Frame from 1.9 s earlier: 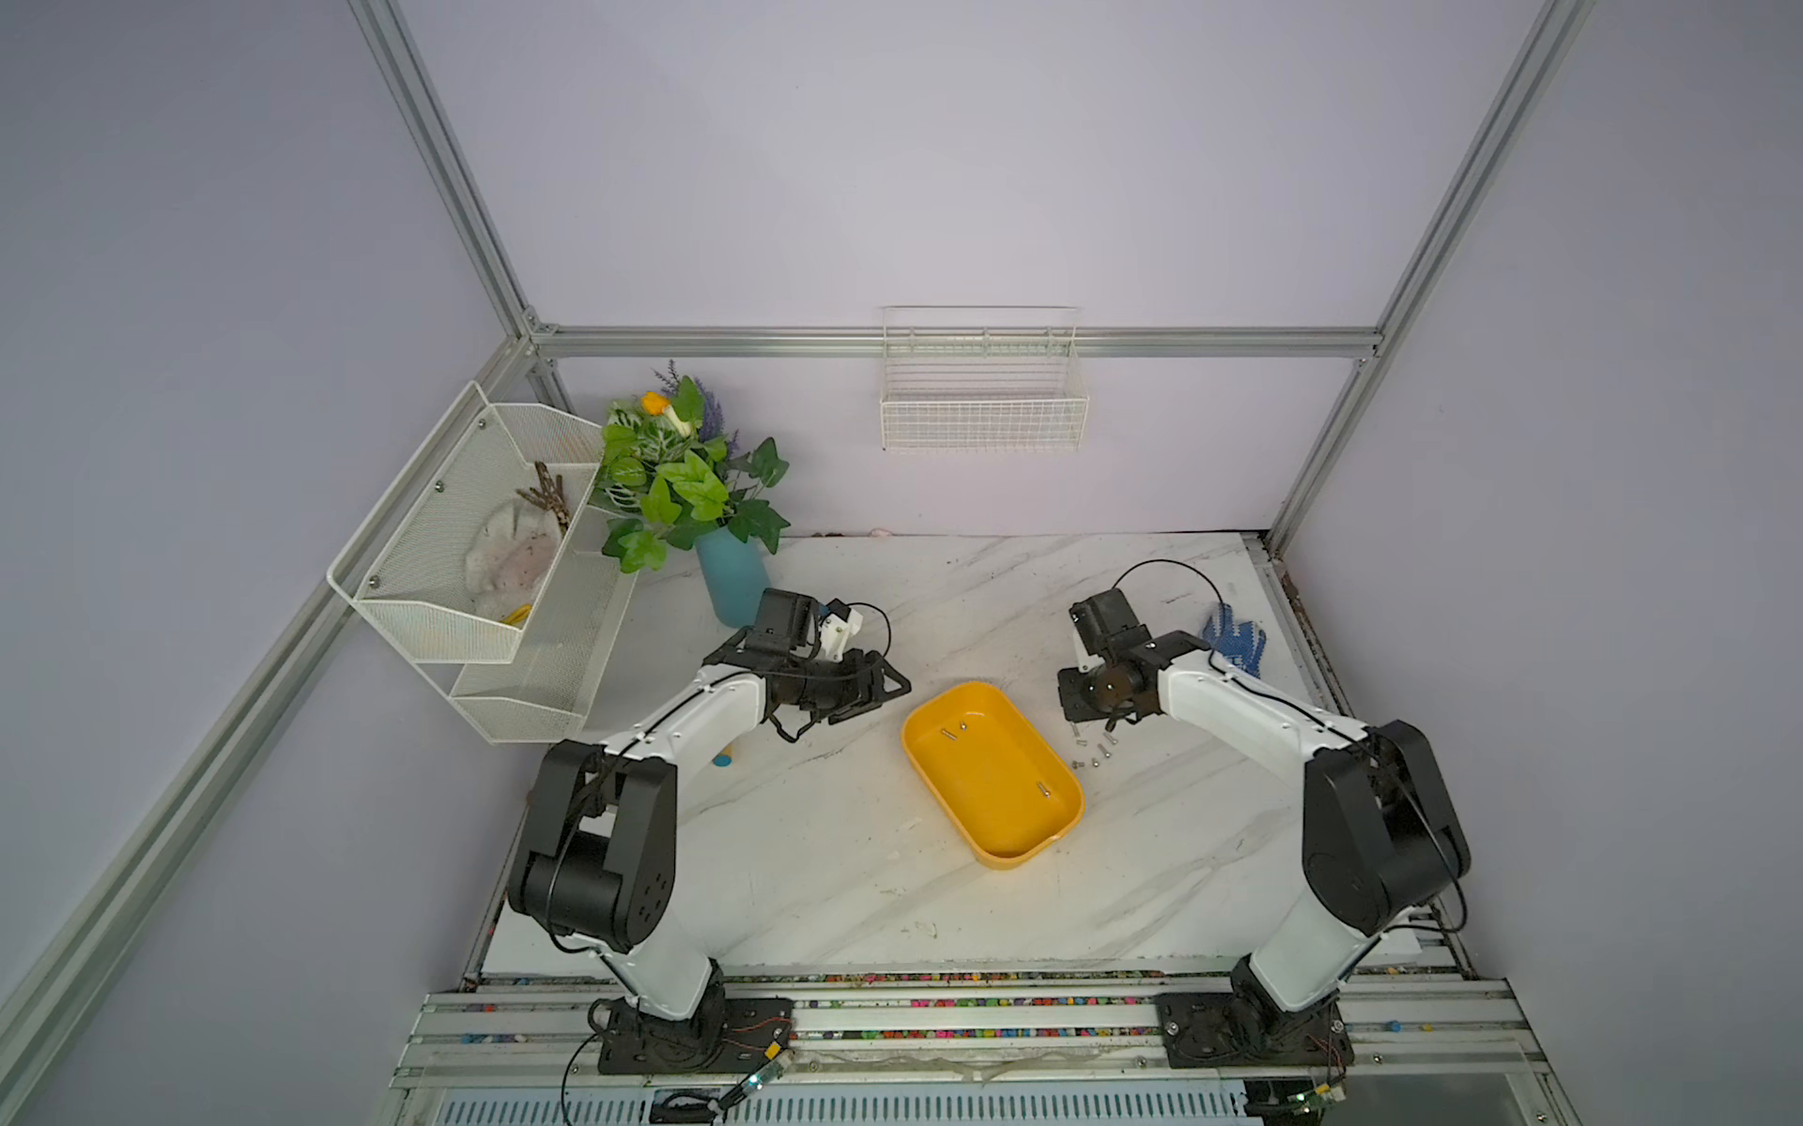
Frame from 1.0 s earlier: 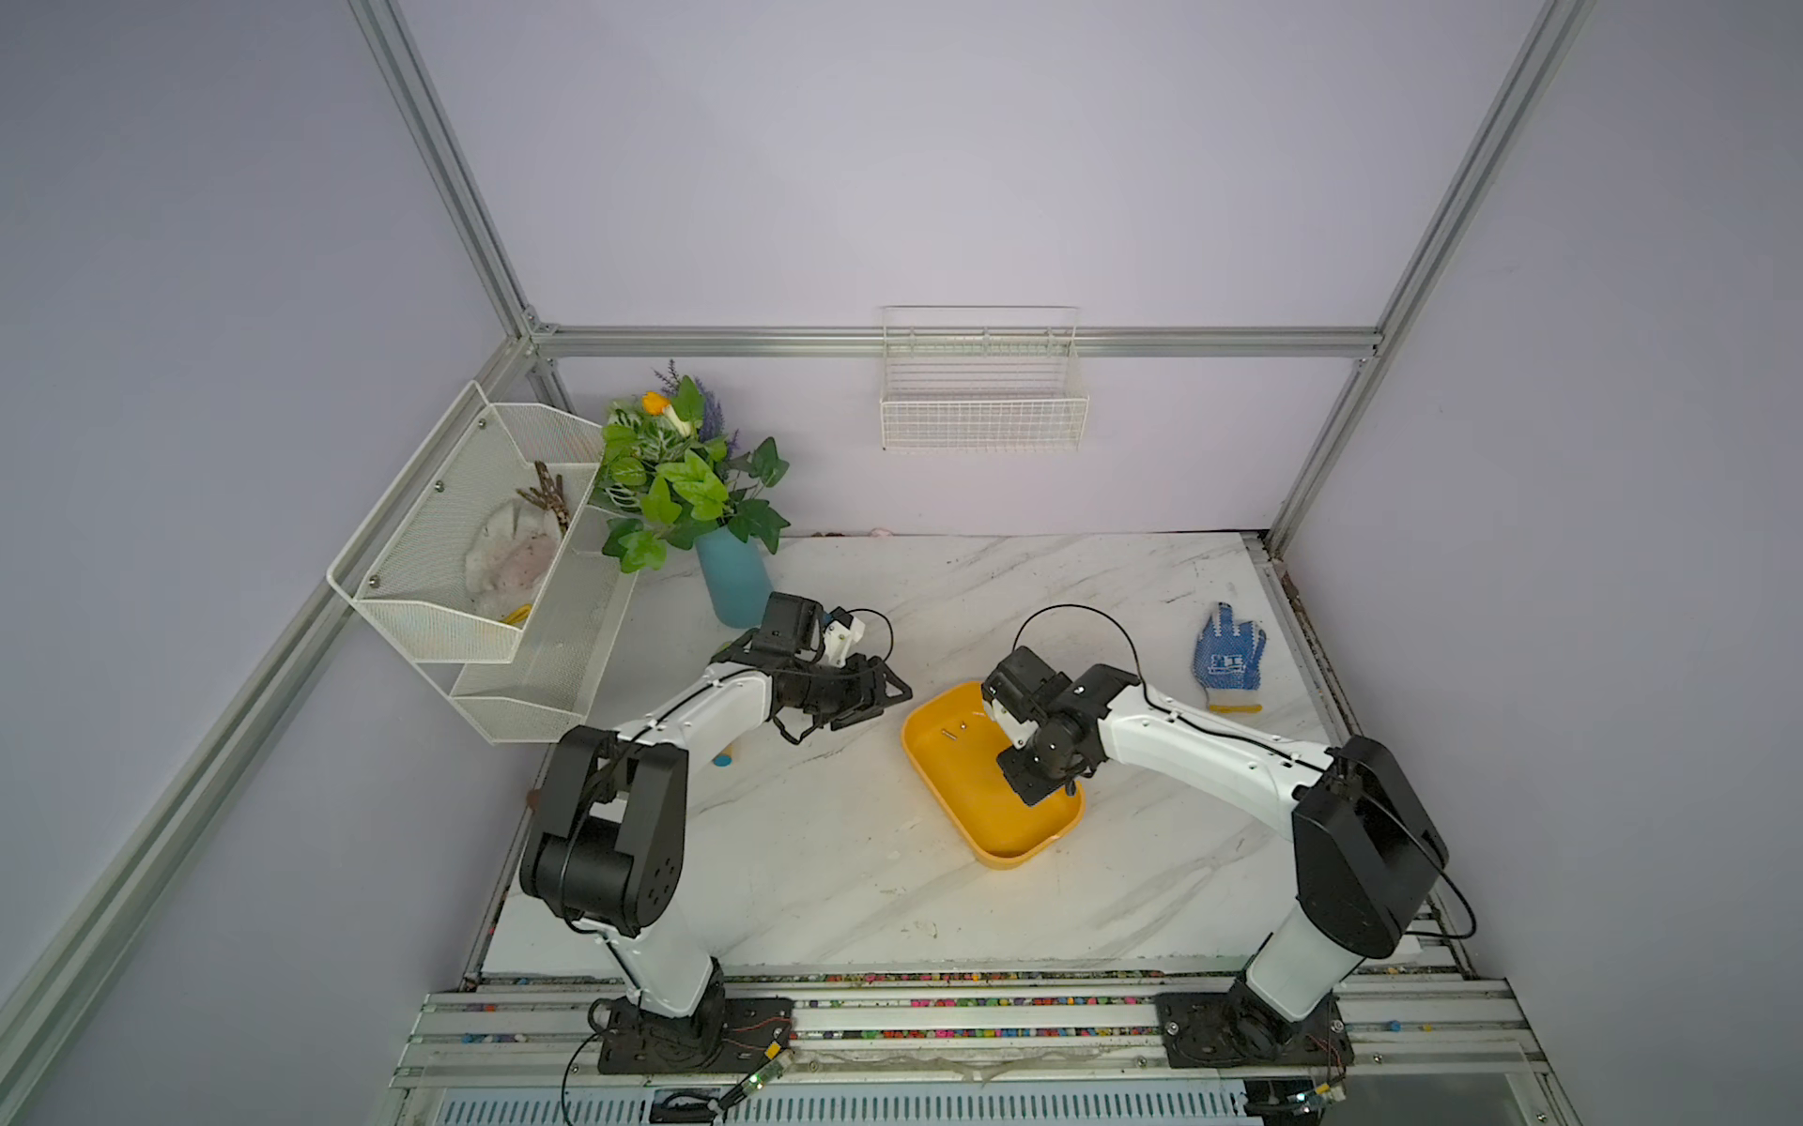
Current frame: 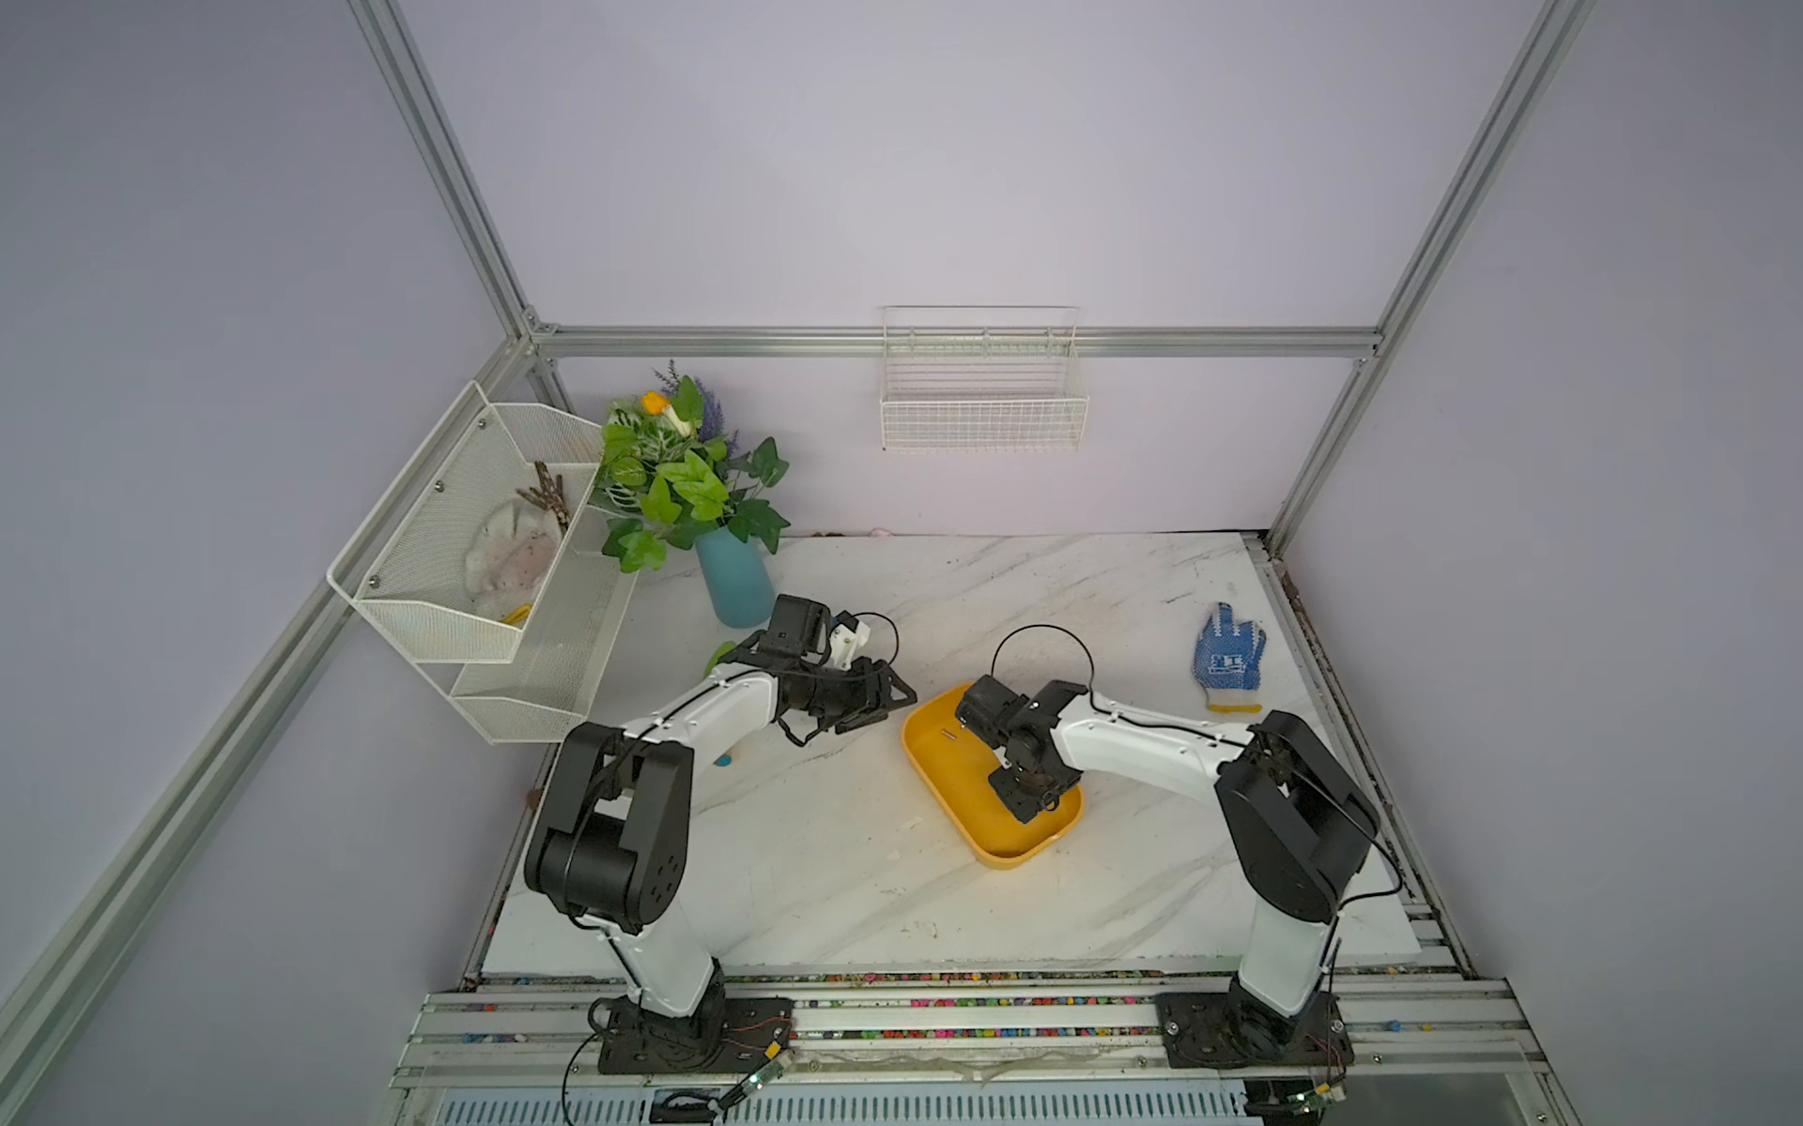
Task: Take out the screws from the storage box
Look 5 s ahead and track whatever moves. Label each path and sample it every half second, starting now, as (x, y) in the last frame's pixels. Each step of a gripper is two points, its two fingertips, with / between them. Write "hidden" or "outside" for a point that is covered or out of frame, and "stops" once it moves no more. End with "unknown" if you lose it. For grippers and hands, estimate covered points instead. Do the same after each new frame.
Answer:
robot's right gripper: (1021, 804)/(1048, 784) (1017, 811)/(1051, 788) (1015, 809)/(1042, 790) (1013, 807)/(1044, 787) (1012, 810)/(1045, 788) (1004, 810)/(1039, 790) (996, 818)/(1047, 786) (1002, 817)/(1053, 787) (1002, 824)/(1053, 796) stops

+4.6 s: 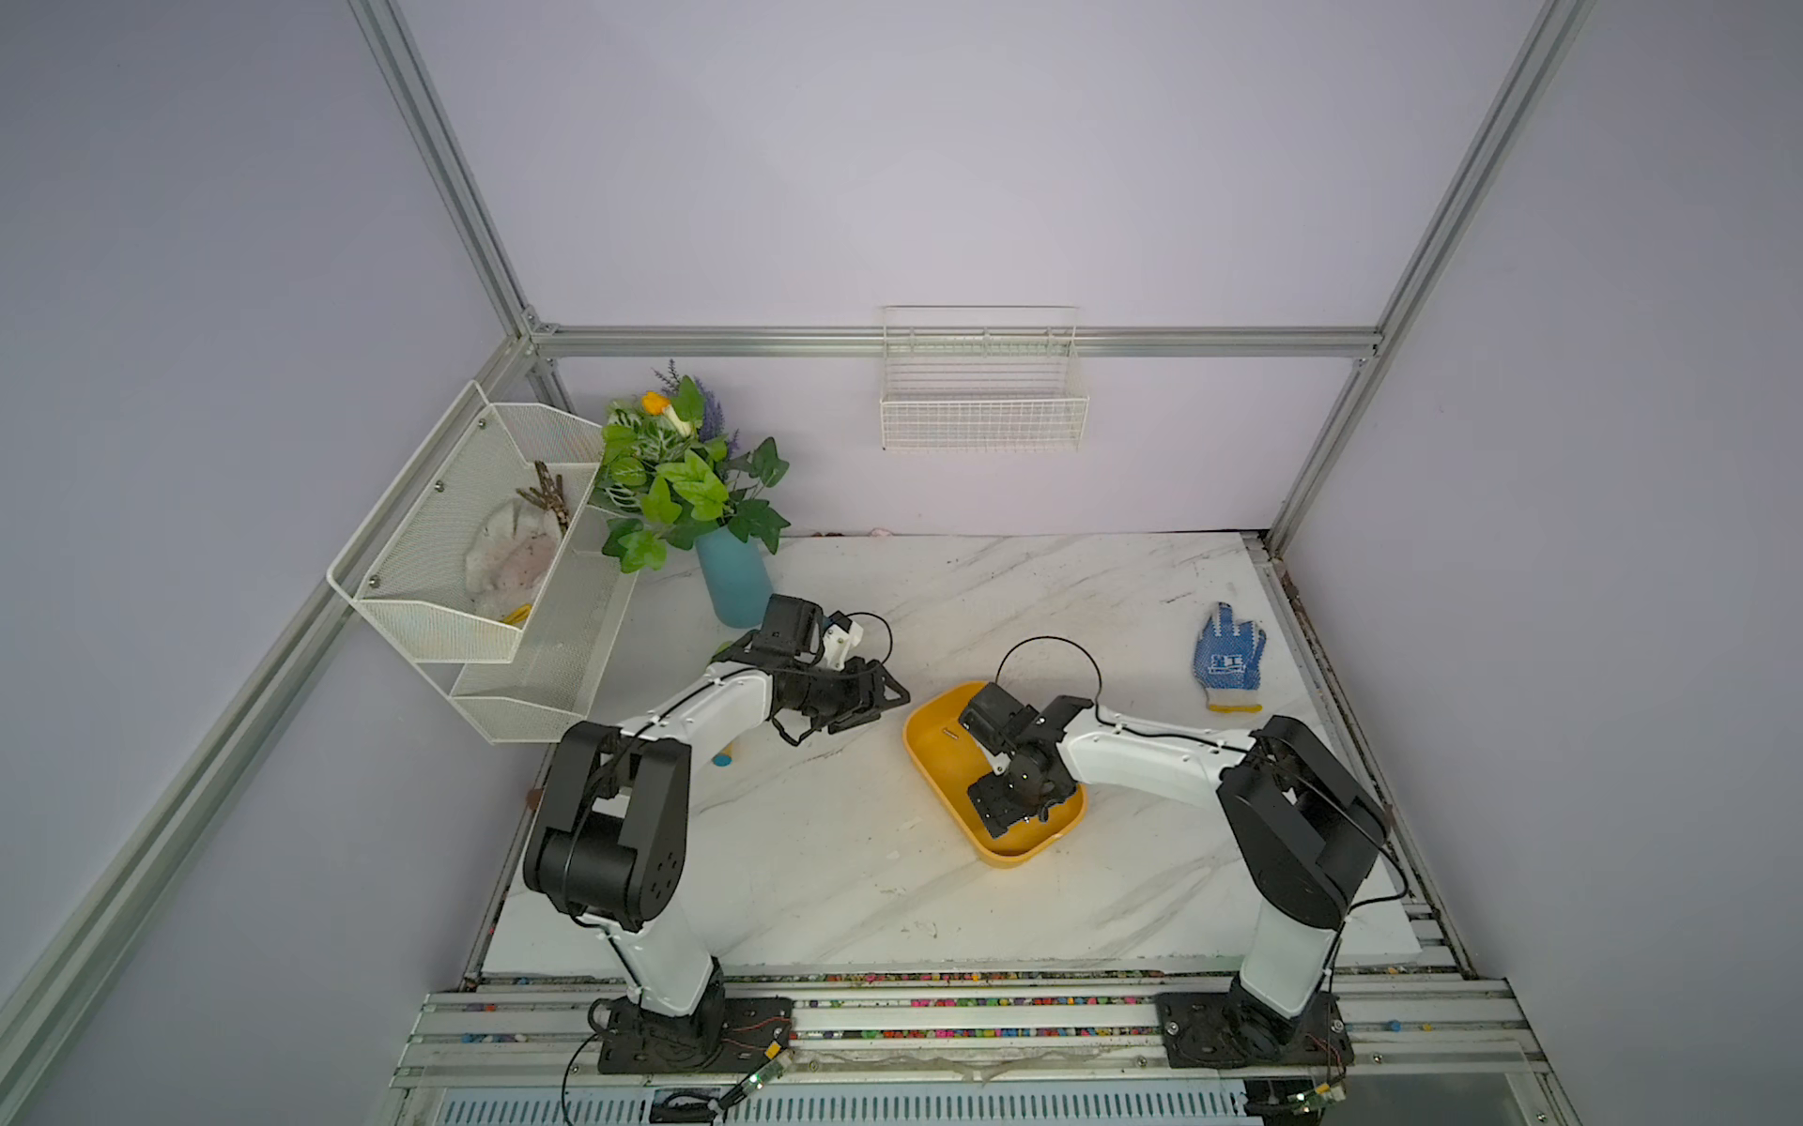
robot's right gripper: (991, 825)/(1039, 799) (1000, 833)/(1039, 808) (1002, 827)/(1031, 807) (992, 806)/(1020, 784) (984, 796)/(1002, 780) (988, 787)/(993, 783) (989, 784)/(991, 782) (1005, 755)/(1007, 754) (1063, 710)/(1065, 709) (1098, 734)/(1100, 734) (1096, 740)/(1098, 740)

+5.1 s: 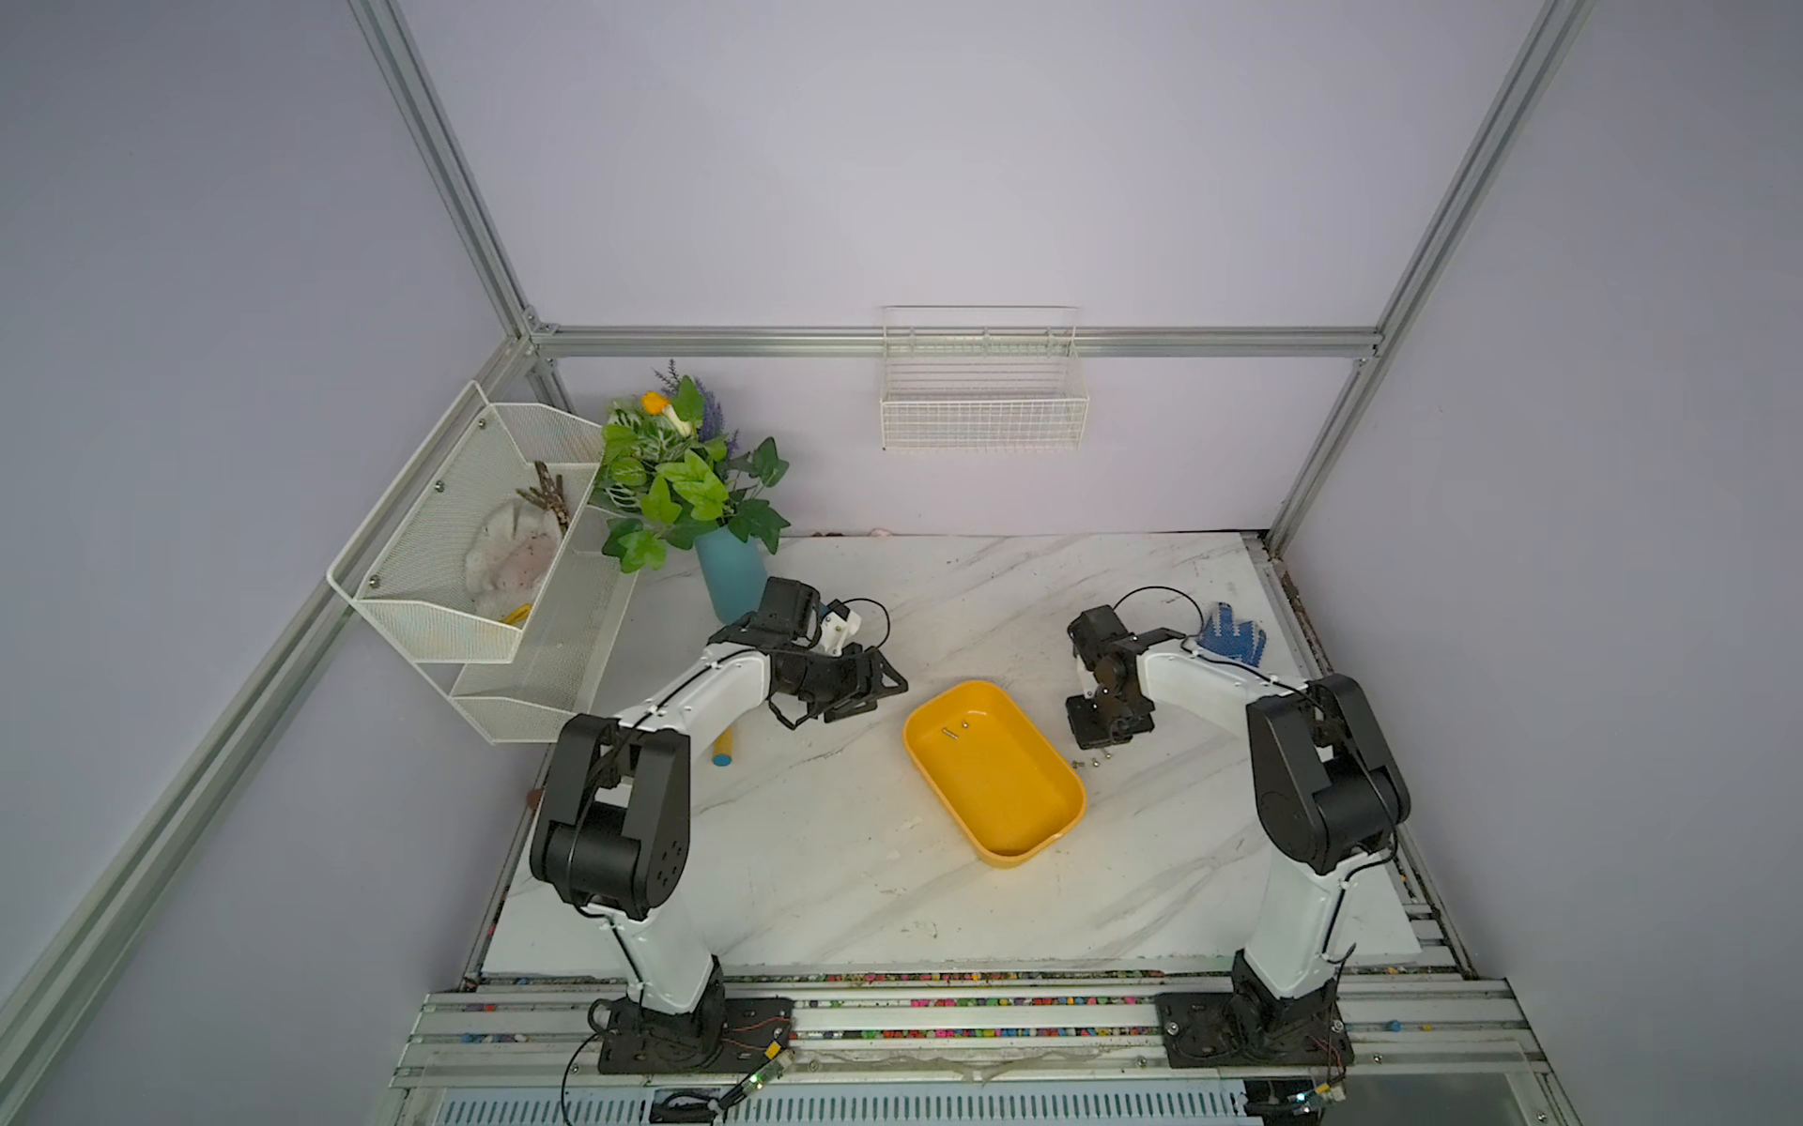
robot's right gripper: (1095, 740)/(1098, 739) (1085, 739)/(1106, 736) (1038, 677)/(1057, 673) (950, 729)/(974, 717) (936, 738)/(955, 725) (936, 743)/(955, 729) (939, 743)/(954, 731) (947, 738)/(949, 736) (952, 739)/(954, 738) (998, 720)/(1000, 719) (1071, 711)/(1073, 711)

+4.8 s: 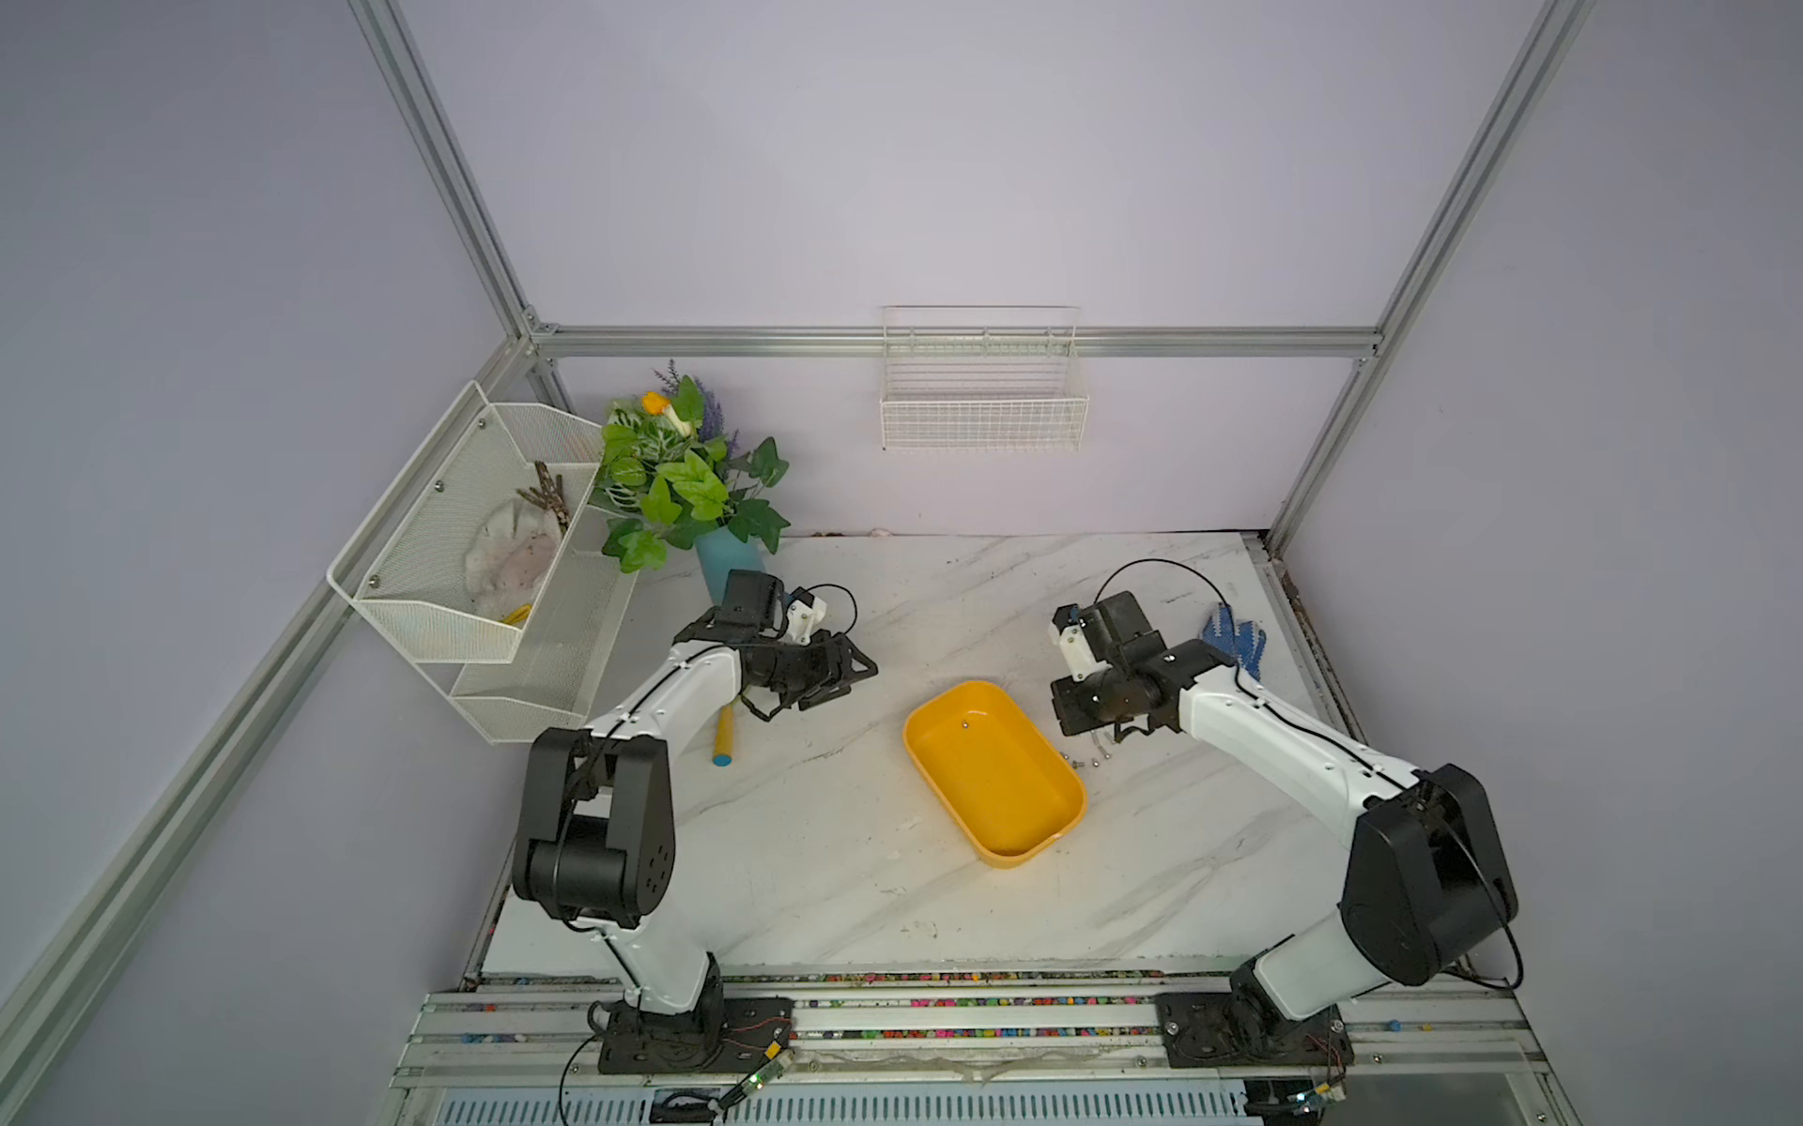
robot's right gripper: (1058, 709)/(1060, 709) (1079, 736)/(1081, 736) (1075, 731)/(1077, 731) (1079, 730)/(1081, 730) (1074, 733)/(1087, 732) (1061, 699)/(1075, 698) (956, 721)/(977, 714) (959, 734)/(979, 725) (953, 731)/(974, 722) (956, 725)/(970, 718) (961, 719)/(962, 718)

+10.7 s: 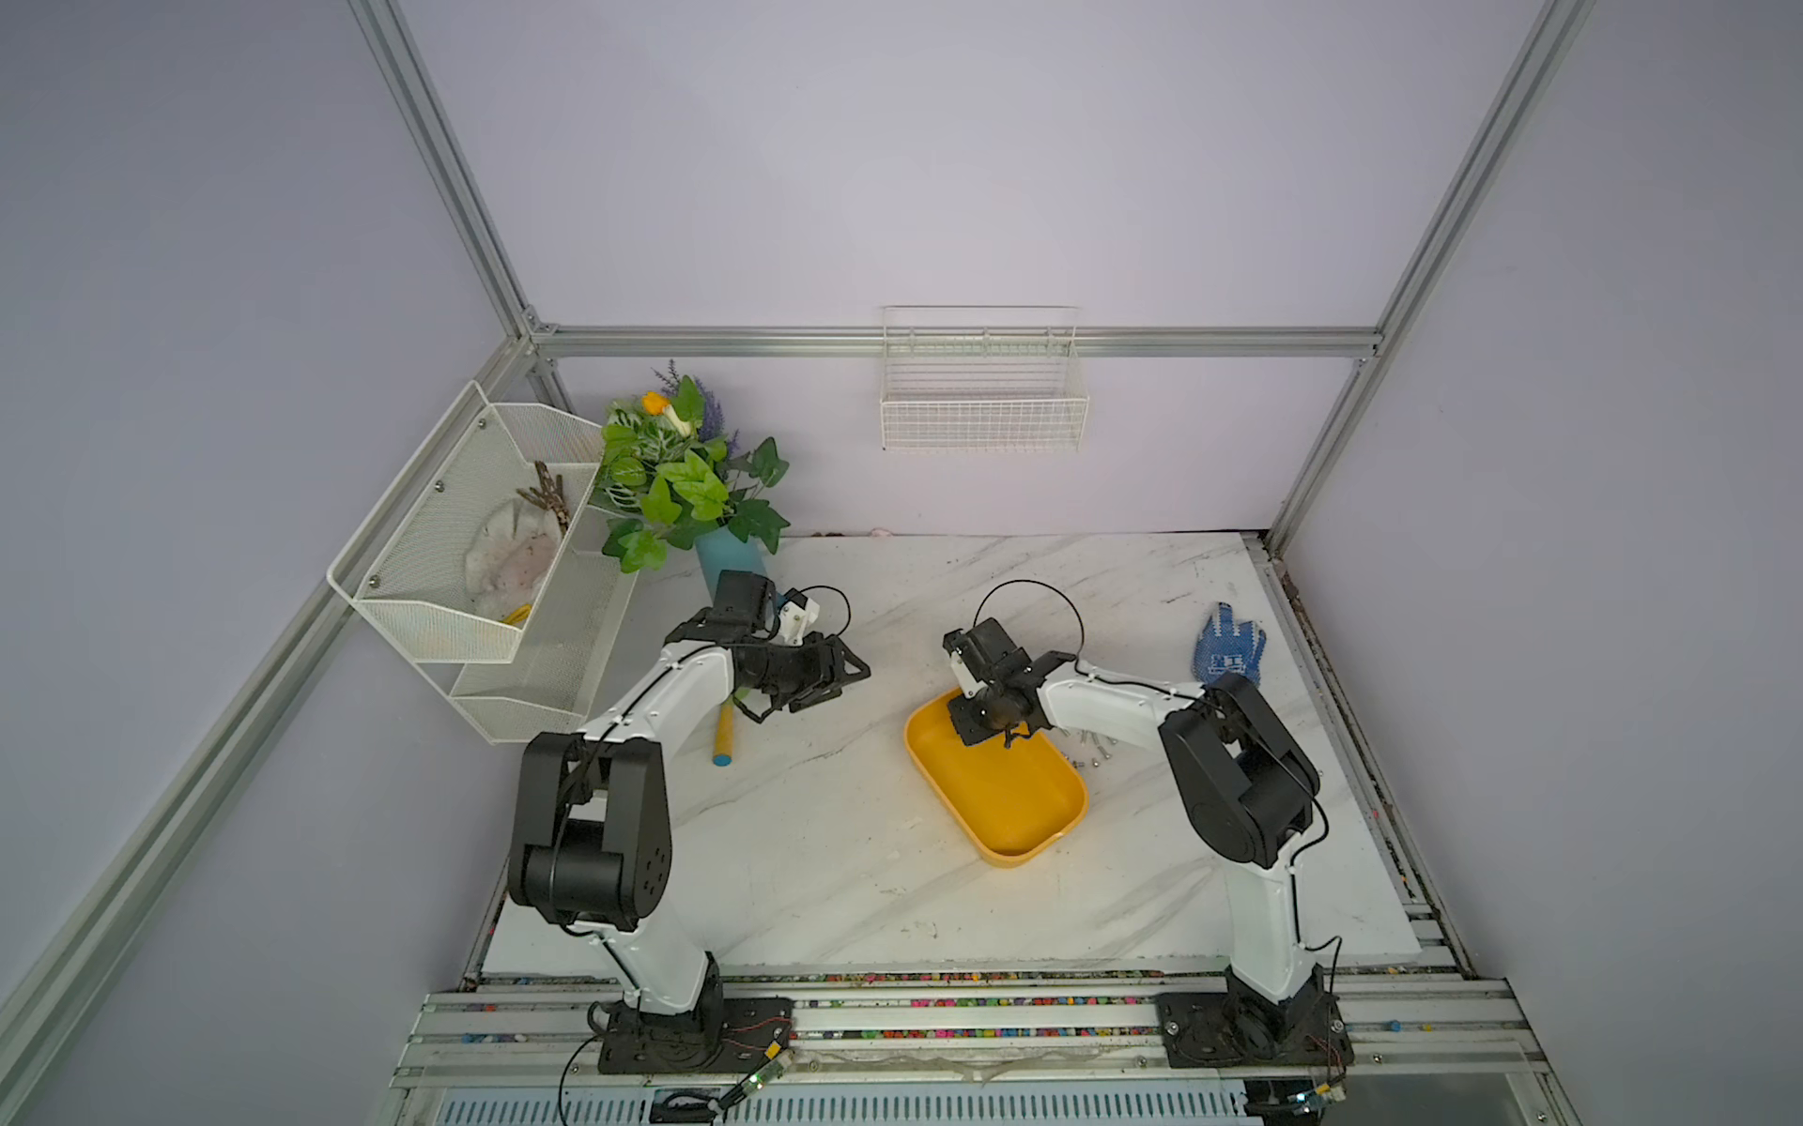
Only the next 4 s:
robot's left gripper: (841, 690)/(869, 673) (841, 691)/(869, 673) (841, 691)/(869, 673) (841, 690)/(869, 673) (843, 690)/(870, 672) (842, 697)/(869, 679) (835, 698)/(865, 680) (713, 633)/(774, 617) (678, 692)/(739, 679)
robot's right gripper: (958, 725)/(970, 719) (961, 722)/(965, 720) (967, 728)/(970, 727) (999, 709)/(1003, 708) (1073, 709)/(1077, 709) (1065, 712)/(1068, 711) (1057, 715)/(1076, 712) (1059, 631)/(1127, 626) (1145, 710)/(1214, 715)

